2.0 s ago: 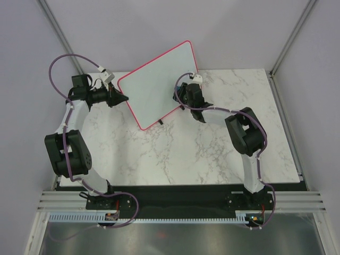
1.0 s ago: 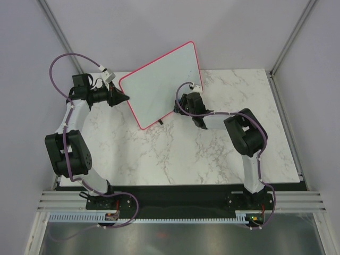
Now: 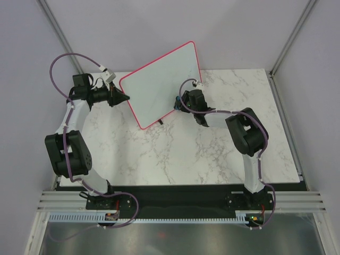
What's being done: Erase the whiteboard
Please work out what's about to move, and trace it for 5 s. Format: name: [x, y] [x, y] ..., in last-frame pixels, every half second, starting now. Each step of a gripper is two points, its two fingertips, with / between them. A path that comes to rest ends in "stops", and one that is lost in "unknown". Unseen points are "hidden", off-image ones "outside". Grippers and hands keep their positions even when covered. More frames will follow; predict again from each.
blue eraser: [177, 103] [184, 90] [189, 71] [192, 79] [191, 69] [192, 70] [192, 64] [193, 58] [192, 66] [191, 79] [189, 70]
robot's right gripper: [177, 103]/[180, 104] [184, 90]/[188, 91] [187, 65]/[191, 66] [191, 87]/[195, 88] [188, 64]/[192, 65] [193, 80]/[197, 81] [189, 64]/[193, 65] [190, 59]/[194, 60] [191, 67]/[195, 68] [190, 79]/[194, 80] [186, 68]/[190, 70]

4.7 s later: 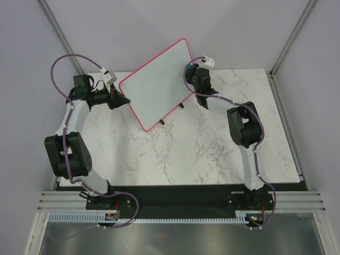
blue eraser: [189, 71] [189, 70] [190, 69] [190, 65] [191, 77] [181, 94] [176, 101] [177, 96] [177, 99] [198, 103] [233, 106]
robot's right gripper: [186, 71]/[190, 72] [186, 61]/[190, 62] [189, 70]/[193, 71] [190, 65]/[194, 66] [190, 75]/[194, 76] [178, 98]/[182, 98] [174, 104]/[178, 105] [176, 92]/[180, 93] [176, 104]/[180, 104] [196, 84]/[200, 85] [235, 103]/[239, 105]

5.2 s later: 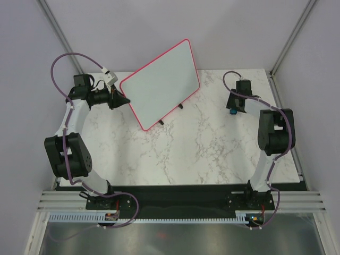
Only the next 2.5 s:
robot's left gripper: [129, 99]/[129, 100] [125, 96]/[128, 101] [123, 93]/[129, 102] [120, 90]/[128, 103] [114, 90]/[125, 102] [87, 99]/[105, 103]
robot's right gripper: [230, 107]/[241, 109] [229, 105]/[244, 109] [229, 97]/[245, 101] [229, 96]/[245, 100] [229, 93]/[246, 97] [232, 93]/[248, 97]

